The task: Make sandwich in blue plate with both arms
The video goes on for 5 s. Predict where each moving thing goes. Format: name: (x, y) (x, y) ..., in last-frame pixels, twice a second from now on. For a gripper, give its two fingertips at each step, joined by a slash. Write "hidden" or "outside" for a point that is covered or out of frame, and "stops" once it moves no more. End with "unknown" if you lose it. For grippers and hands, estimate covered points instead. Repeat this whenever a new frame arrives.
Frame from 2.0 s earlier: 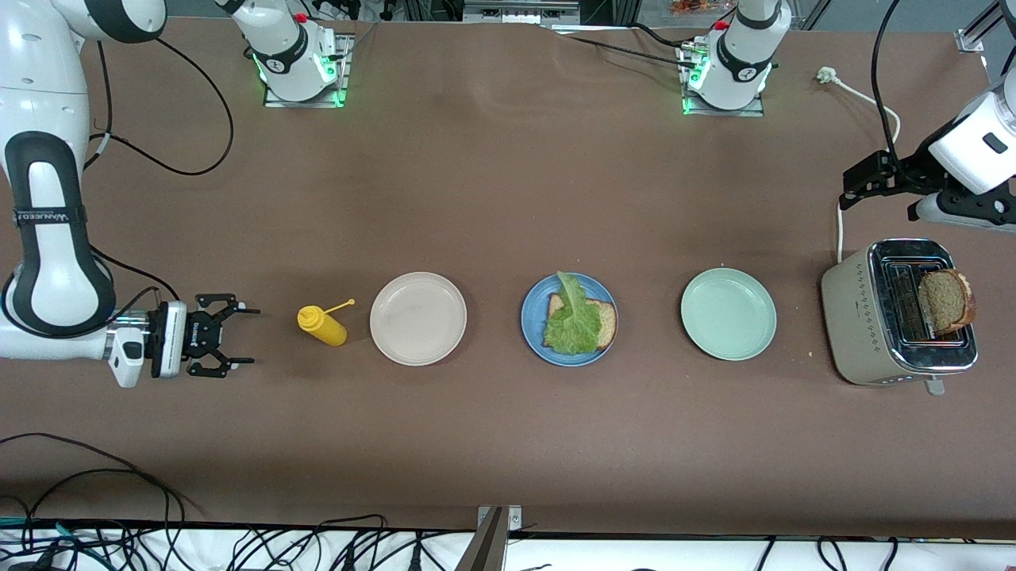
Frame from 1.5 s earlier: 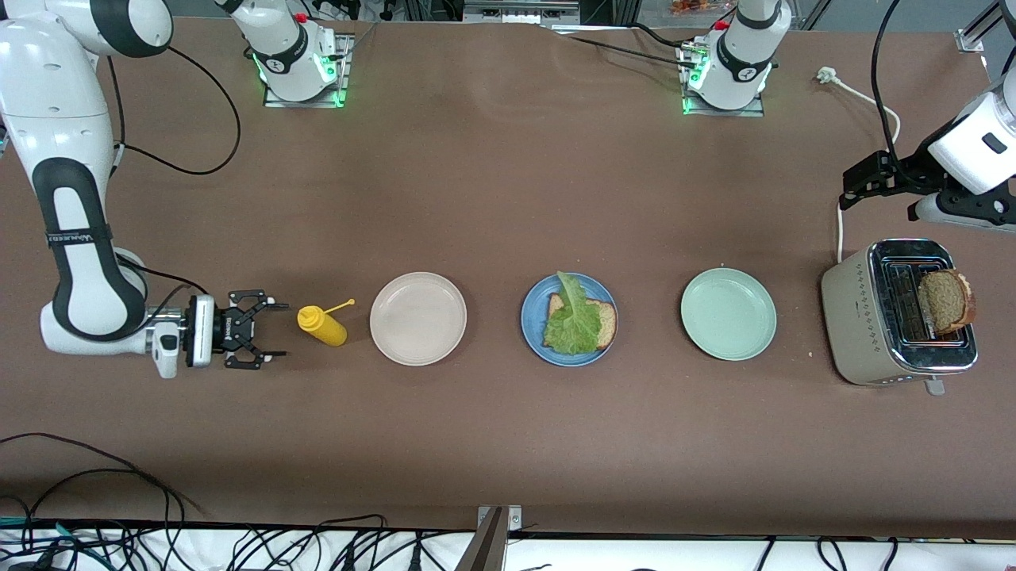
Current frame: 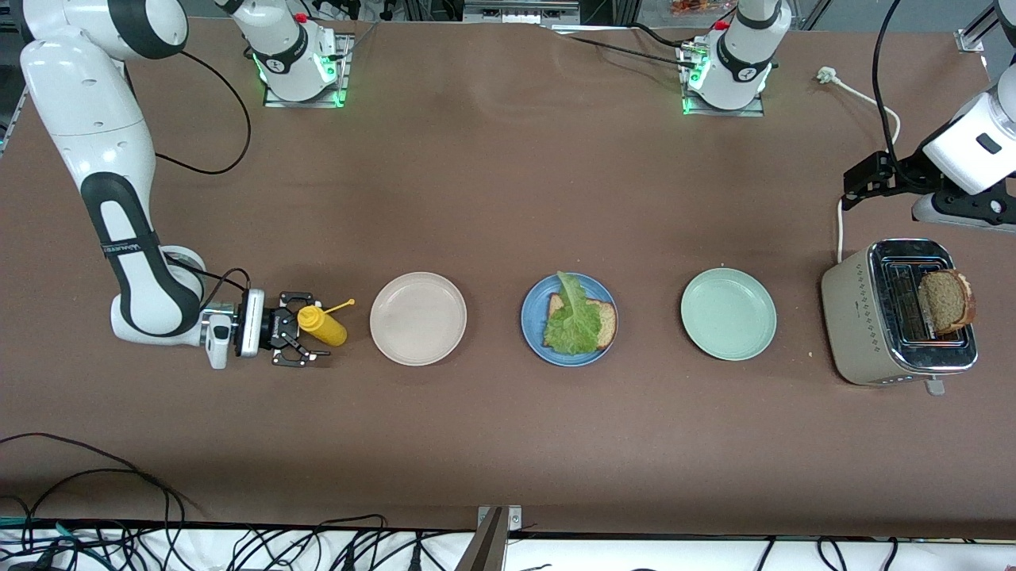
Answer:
yellow mustard bottle: (322, 325) (322, 331) (325, 339) (349, 335) (372, 330) (400, 316) (431, 295) (461, 274) (472, 267) stops
robot's right gripper: (329, 351)/(332, 311) (333, 346)/(335, 328) (333, 352)/(335, 338) (328, 349)/(331, 339) (342, 338)/(346, 328) (368, 317)/(373, 308) (395, 281)/(401, 273) (433, 262)/(438, 255) (442, 260)/(448, 253) stops

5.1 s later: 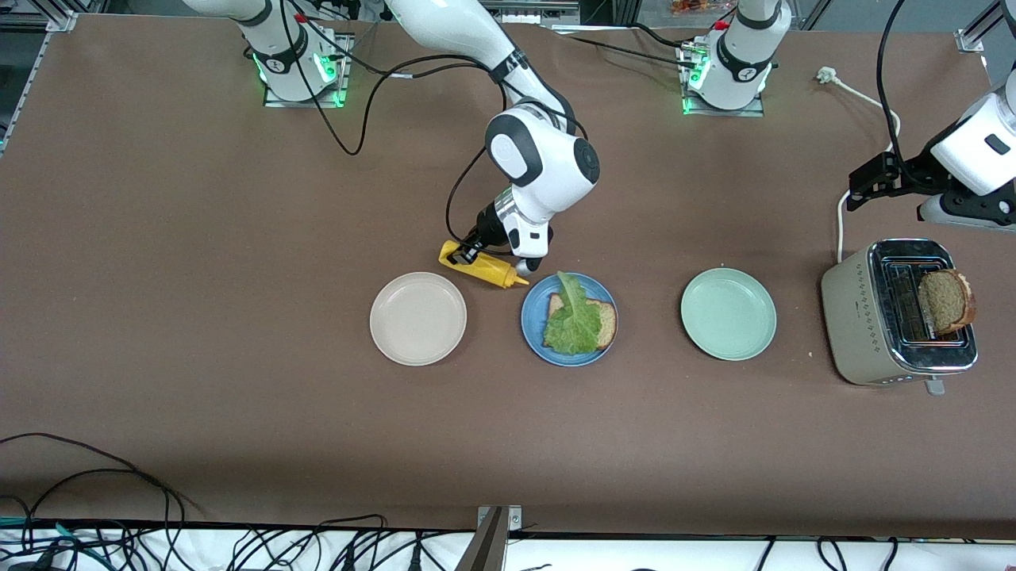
yellow mustard bottle: (479, 265) (479, 264) (472, 270) (453, 297) (416, 321) (363, 334) (315, 338) (301, 339) (309, 339) (317, 340) (317, 341)
robot's right gripper: (450, 260)/(454, 254) (449, 258)/(453, 252) (444, 265)/(449, 259) (413, 284)/(421, 276) (382, 306)/(389, 296) (341, 327)/(346, 316) (304, 337)/(306, 326) (300, 342)/(300, 331) (323, 343)/(322, 333) (328, 345)/(327, 335) (330, 345)/(329, 336)

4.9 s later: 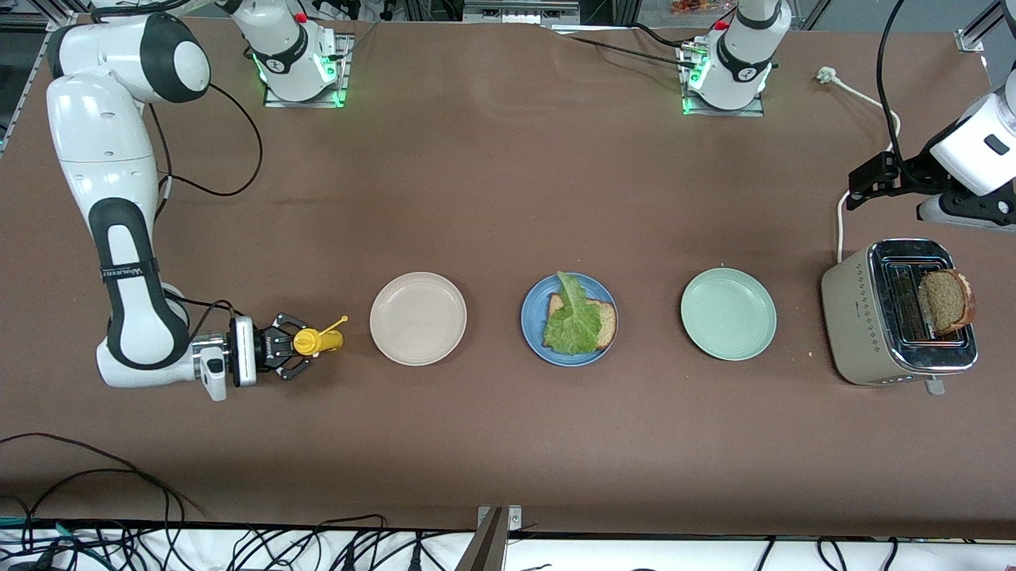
robot's left gripper: (851, 204)/(915, 213) (851, 204)/(915, 213) (851, 204)/(915, 213) (851, 204)/(916, 213) (870, 211)/(933, 217) (901, 236)/(962, 238) (951, 280)/(1012, 288) (953, 316)/(1008, 320) (946, 314)/(997, 317) (937, 297)/(962, 298) (938, 290)/(945, 290)
robot's right gripper: (330, 345)/(330, 336) (326, 352)/(325, 336) (315, 367)/(313, 325) (293, 369)/(292, 327) (259, 374)/(260, 329) (211, 366)/(222, 319) (156, 345)/(191, 304) (125, 300)/(178, 279) (113, 258)/(173, 241) (103, 246)/(164, 233) (58, 225)/(125, 216)

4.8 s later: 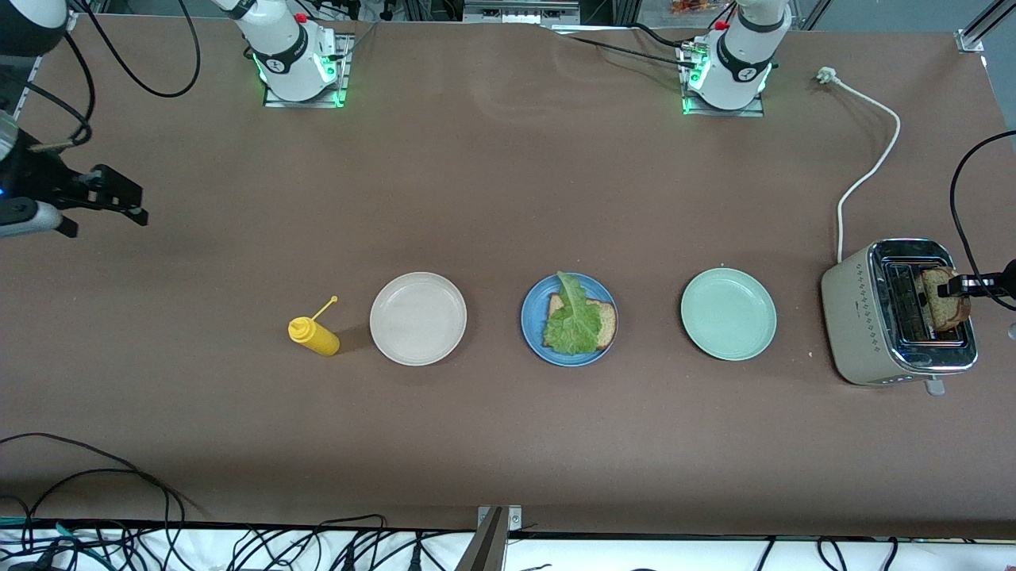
toasted bread slice: (943, 300) (942, 297) (891, 288) (836, 278) (768, 274) (682, 276) (625, 285) (598, 301) (577, 315) stops
robot's left gripper: (940, 291)/(948, 292) (943, 288)/(951, 288) (926, 268)/(932, 270) (869, 260)/(875, 262) (781, 247)/(785, 250) (695, 259)/(697, 261) (636, 279)/(637, 281) (597, 303)/(598, 304) (596, 306)/(600, 312) (605, 303)/(615, 320) (621, 302)/(636, 324)
robot's right gripper: (78, 232)/(143, 221) (48, 224)/(118, 215) (37, 223)/(110, 214) (29, 226)/(103, 217) (30, 230)/(103, 222) stops

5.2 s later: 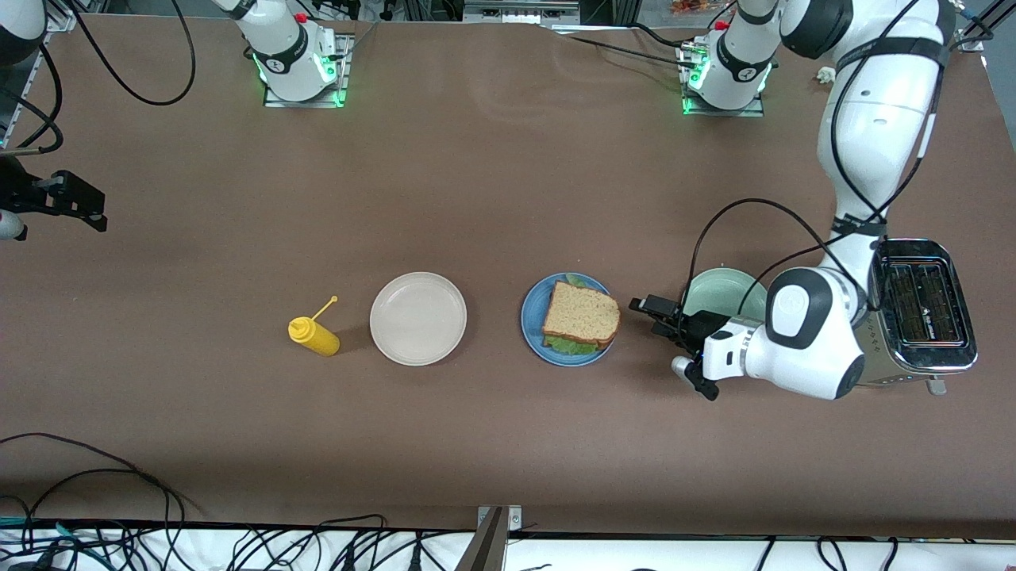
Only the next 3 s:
robot's left gripper: (633, 302)/(653, 325) (677, 293)/(714, 319) (741, 251)/(796, 277) (800, 224)/(863, 244) (813, 203)/(876, 219) stops

